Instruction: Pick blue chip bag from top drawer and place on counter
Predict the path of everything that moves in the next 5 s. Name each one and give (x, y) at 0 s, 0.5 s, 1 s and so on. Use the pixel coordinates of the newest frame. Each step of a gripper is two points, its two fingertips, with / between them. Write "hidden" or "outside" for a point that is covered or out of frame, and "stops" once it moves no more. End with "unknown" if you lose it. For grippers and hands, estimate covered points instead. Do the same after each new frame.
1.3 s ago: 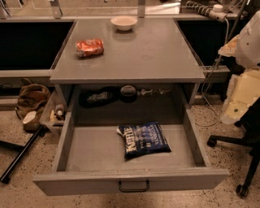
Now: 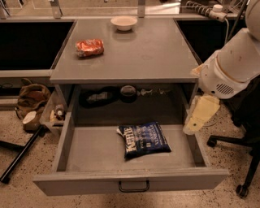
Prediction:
blue chip bag: (144, 140) (144, 140) (144, 140) (144, 140) (144, 140) (144, 140) (144, 140) (141, 141) (140, 140) (141, 133) (140, 113)
robot gripper: (188, 131)/(193, 72) (168, 136)/(174, 81) (148, 140)/(156, 91) (134, 144)/(144, 98) (135, 148)/(147, 104) (135, 153)/(147, 110) (132, 159)/(145, 119) (129, 159)/(140, 124) (129, 155)/(138, 128) (131, 145)/(139, 125) (130, 126)/(137, 104)

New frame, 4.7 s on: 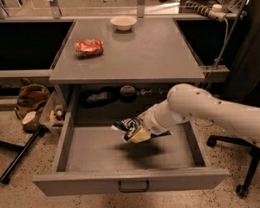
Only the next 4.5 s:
blue chip bag: (141, 128) (138, 109) (132, 96) (133, 68) (134, 40) (135, 46) (130, 61) stops
robot gripper: (133, 140)/(139, 120) (128, 123)/(135, 100) (123, 111)/(130, 87) (123, 83)/(130, 60) (124, 55)/(130, 34) (125, 57)/(131, 40) (122, 70)/(128, 55) (122, 71)/(128, 55) (122, 71)/(128, 55) (121, 75)/(129, 50)

